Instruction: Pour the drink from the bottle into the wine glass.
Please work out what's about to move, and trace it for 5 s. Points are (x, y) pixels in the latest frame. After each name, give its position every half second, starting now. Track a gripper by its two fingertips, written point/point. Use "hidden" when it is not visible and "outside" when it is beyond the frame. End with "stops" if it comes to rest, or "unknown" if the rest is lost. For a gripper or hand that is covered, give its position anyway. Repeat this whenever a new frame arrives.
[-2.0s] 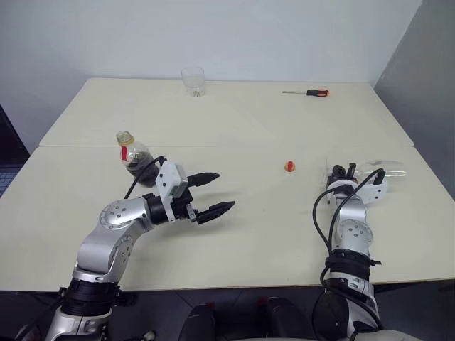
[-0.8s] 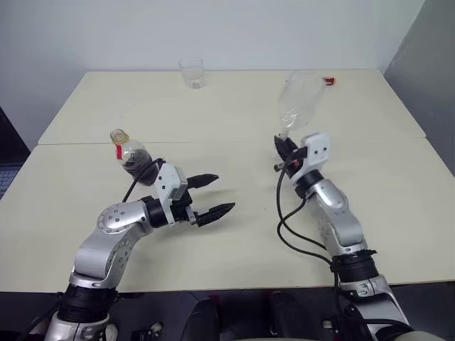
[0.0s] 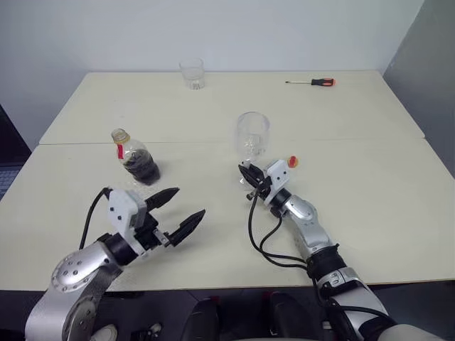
clear wine glass: (252, 145) (244, 155) (237, 158) (238, 157) (243, 157) stops
plastic cola bottle: (139, 158) (139, 158) (139, 158) (139, 158) (139, 158) (140, 158) (146, 156) (146, 156) (147, 156) (148, 156) (152, 153)
left gripper: (179, 188)/(205, 210) (164, 195)/(194, 213) (162, 191)/(193, 210) (163, 187)/(195, 206) (162, 190)/(193, 207) (138, 193)/(170, 203) (125, 171)/(158, 178) (125, 157)/(158, 166) (129, 147)/(162, 157) (135, 144)/(166, 153) (143, 139)/(172, 147)
right gripper: (238, 165)/(245, 163) (234, 173)/(240, 170) (231, 175)/(236, 172) (222, 186)/(243, 169) (246, 198)/(264, 177) (273, 202)/(294, 177) (279, 202)/(303, 176) (280, 210)/(306, 183) (278, 218)/(302, 187) stops

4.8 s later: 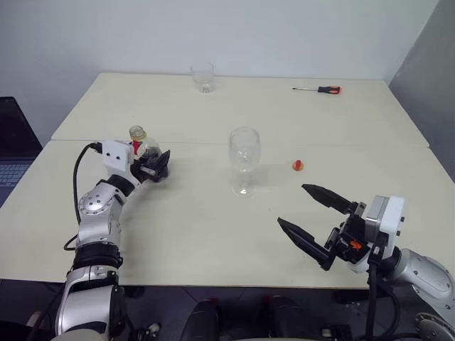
plastic cola bottle: (149, 156) (158, 147) (167, 139) (186, 123) (207, 110) (215, 106) (219, 109) (217, 112) (216, 110) (216, 106) (216, 104)
left gripper: (140, 141)/(170, 150) (149, 134)/(177, 143) (158, 126)/(184, 135) (180, 112)/(203, 123) (204, 100)/(224, 114) (214, 96)/(232, 113) (220, 96)/(232, 118) (221, 99)/(228, 124) (221, 97)/(223, 124) (223, 93)/(220, 119) (225, 92)/(219, 118)
right gripper: (277, 218)/(301, 185) (275, 214)/(299, 183) (272, 210)/(296, 180) (271, 202)/(295, 175) (268, 186)/(293, 163) (264, 167)/(291, 144) (261, 157)/(289, 136) stops

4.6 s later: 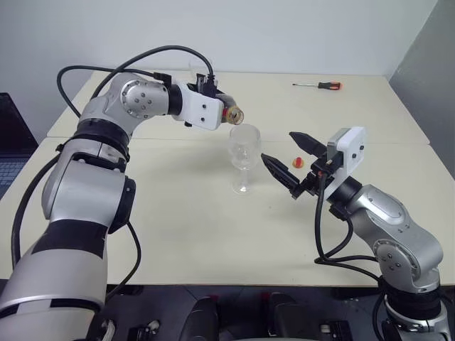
plastic cola bottle: (216, 105) (216, 104) (217, 103) (217, 102) (216, 100) (215, 97) (216, 95) (217, 94) (218, 87) (219, 81) (211, 83)
left gripper: (224, 92)/(220, 119) (225, 92)/(219, 118) (226, 91)/(218, 117) (227, 91)/(217, 117) (227, 89)/(216, 114) (227, 87)/(215, 112) (227, 85)/(215, 109) (228, 84)/(215, 108) (224, 77)/(223, 99) (219, 70)/(231, 90) (206, 73)/(228, 88)
right gripper: (261, 153)/(289, 133) (261, 154)/(289, 134) (261, 155)/(289, 134) (261, 156)/(289, 135) (261, 157)/(289, 137) (262, 158)/(290, 139) (262, 161)/(290, 141) (262, 161)/(290, 141) (262, 161)/(290, 141) (262, 161)/(290, 141) (260, 165)/(287, 144)

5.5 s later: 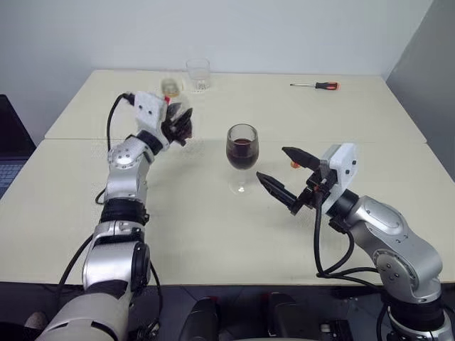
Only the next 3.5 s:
plastic cola bottle: (176, 112) (150, 128) (123, 143) (129, 147) (132, 148) (134, 150) stops
left gripper: (169, 102)/(193, 108) (139, 119)/(164, 122) (108, 136)/(134, 136) (113, 136)/(145, 138) (114, 136)/(150, 140) (110, 155)/(144, 158) (147, 183)/(177, 184) (154, 201)/(186, 201)
right gripper: (256, 172)/(282, 148) (254, 186)/(276, 157) (252, 201)/(271, 167) (255, 197)/(274, 166) (256, 195)/(276, 165) (264, 200)/(285, 172) (292, 195)/(320, 183) (309, 208)/(341, 207)

